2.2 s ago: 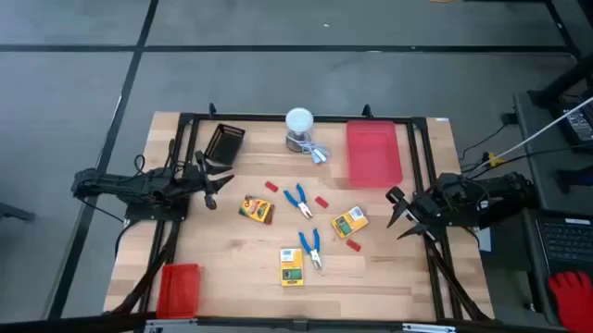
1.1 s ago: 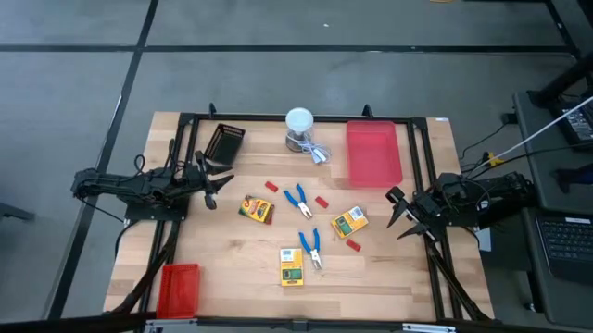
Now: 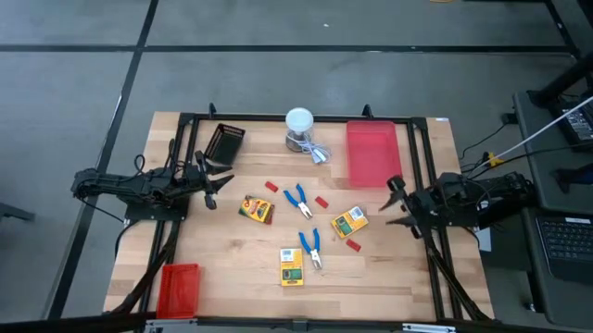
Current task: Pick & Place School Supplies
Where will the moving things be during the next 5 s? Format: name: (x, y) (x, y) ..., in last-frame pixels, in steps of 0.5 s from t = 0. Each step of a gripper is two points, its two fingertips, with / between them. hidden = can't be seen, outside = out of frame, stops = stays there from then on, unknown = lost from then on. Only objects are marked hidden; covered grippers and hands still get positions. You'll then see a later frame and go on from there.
robot's left gripper: (233, 169)/(235, 176) (233, 169)/(235, 176) (233, 169)/(235, 176) (233, 169)/(235, 176) (196, 143)/(194, 149) (168, 138)/(165, 145) (180, 120)/(178, 126) (235, 146)/(237, 154) (222, 132)/(226, 138) (211, 130)/(217, 137) (210, 131)/(217, 140)
robot's right gripper: (385, 223)/(379, 210) (383, 185)/(380, 176) (385, 165)/(382, 163) (386, 170)/(381, 170) (404, 160)/(395, 159) (412, 145)/(404, 141) (390, 134)/(387, 125) (354, 151)/(360, 144) (295, 187)/(303, 184) (293, 186)/(301, 180) (301, 194)/(311, 188)

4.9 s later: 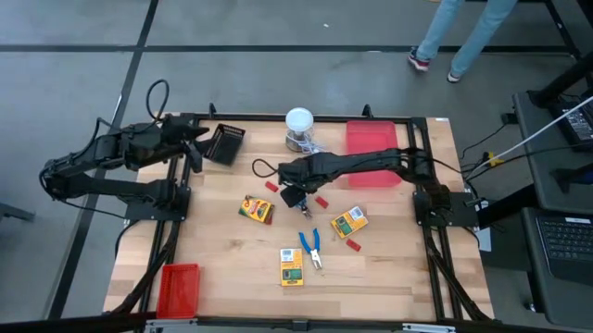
blue-handled pliers: (298, 201) (298, 201) (298, 201) hidden hidden hidden (377, 148) (378, 146) (374, 146) (369, 147) (366, 148)
robot's left gripper: (210, 130)/(217, 140) (211, 131)/(218, 141) (212, 133)/(219, 143) (212, 133)/(219, 144) (212, 132)/(219, 142) (217, 131)/(224, 140) (216, 125)/(225, 133) (225, 125)/(234, 133) (229, 124)/(238, 132) (229, 124)/(238, 132) (228, 116)/(237, 125)
robot's right gripper: (300, 193)/(308, 187) (296, 190)/(308, 184) (297, 199)/(308, 194) (299, 197)/(301, 196) (331, 171)/(334, 171) (369, 145)/(371, 143) (372, 144)/(373, 142) (370, 139)/(372, 137) (368, 140)/(369, 139) (362, 141)/(370, 134) (349, 166)/(357, 161)

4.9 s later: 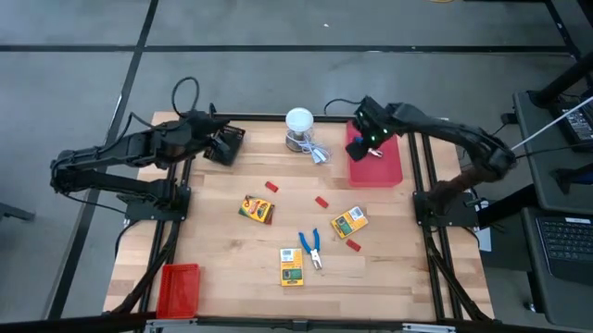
blue-handled pliers: (312, 249) (312, 249) (312, 249) (312, 249) (313, 246) (314, 242) hidden hidden (374, 157) (375, 158) (376, 161)
robot's left gripper: (229, 120)/(238, 129) (223, 113)/(232, 123) (218, 118)/(225, 130) (214, 120)/(219, 132) (214, 121)/(218, 134) (213, 121)/(218, 133) (211, 117)/(217, 129) (206, 111)/(214, 121) (200, 102)/(210, 111) (212, 100)/(223, 108) (213, 99)/(224, 107)
robot's right gripper: (353, 156)/(361, 150) (329, 209)/(336, 207) (310, 233)/(318, 231) (310, 235)/(321, 234) (311, 240)/(323, 238) (318, 243)/(322, 243) (310, 216)/(312, 215) (340, 153)/(341, 150) (372, 161)/(373, 158) stops

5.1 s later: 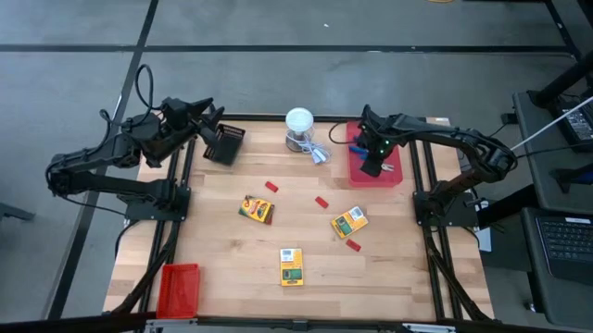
robot's left gripper: (212, 99)/(223, 107) (212, 99)/(223, 107) (212, 99)/(223, 107) (212, 99)/(223, 107) (214, 105)/(224, 113) (218, 131)/(227, 141) (208, 153)/(215, 162) (204, 155)/(209, 164) (209, 156)/(213, 167) (210, 161)/(213, 171) (213, 162)/(215, 172)
robot's right gripper: (370, 162)/(371, 160) (367, 166)/(368, 164) (362, 166)/(363, 164) (359, 167)/(366, 157) (343, 165)/(346, 160) (333, 188)/(334, 184) (316, 197)/(318, 193) (332, 215)/(338, 210) (333, 239)/(339, 235) stops

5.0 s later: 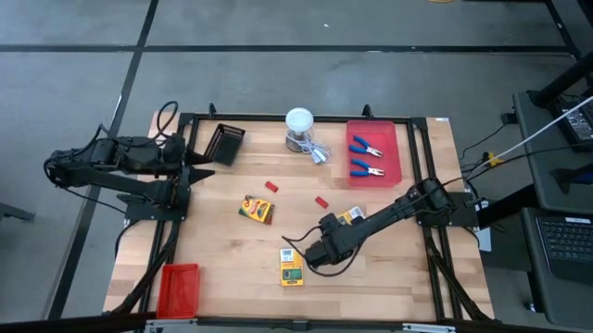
yellow crayon box: (349, 222) (349, 222) (350, 220) (353, 215) (343, 218) hidden hidden (289, 189) (276, 186) (278, 182) (273, 182)
robot's left gripper: (213, 162)/(215, 172) (214, 161)/(216, 171) (214, 161)/(216, 171) (215, 160)/(216, 171) (215, 160)/(217, 170) (218, 171)/(215, 182) (231, 177)/(226, 193) (252, 175)/(245, 191) (265, 173)/(257, 189) (268, 170)/(259, 186) (267, 175)/(258, 190)
robot's right gripper: (336, 238)/(343, 234) (337, 234)/(343, 230) (338, 234)/(344, 230) (349, 229)/(354, 226) (344, 228)/(344, 228) (313, 227)/(313, 227) (306, 197)/(306, 197) (291, 193)/(291, 193) (284, 192)/(284, 192) (281, 192)/(281, 192) (276, 188)/(276, 188)

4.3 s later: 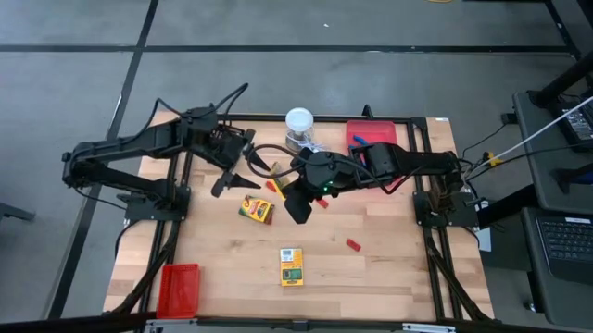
yellow crayon box: (280, 182) (275, 182) (269, 182) (264, 181) (255, 158) (234, 128) (226, 131) (220, 135) (217, 137) stops
robot's left gripper: (268, 171)/(259, 187) (269, 172)/(260, 188) (264, 181)/(260, 186) (262, 184)/(261, 185) (253, 156)/(253, 158) (235, 130)/(236, 131) (228, 130)/(229, 130) (218, 132)/(219, 132) (223, 134)/(224, 134) stops
robot's right gripper: (282, 191)/(282, 191) (277, 190)/(277, 189) (274, 186)/(274, 186) (268, 188)/(270, 185) (269, 182)/(273, 176) (291, 188)/(297, 181) (303, 200)/(308, 194) (305, 199)/(310, 193) stops

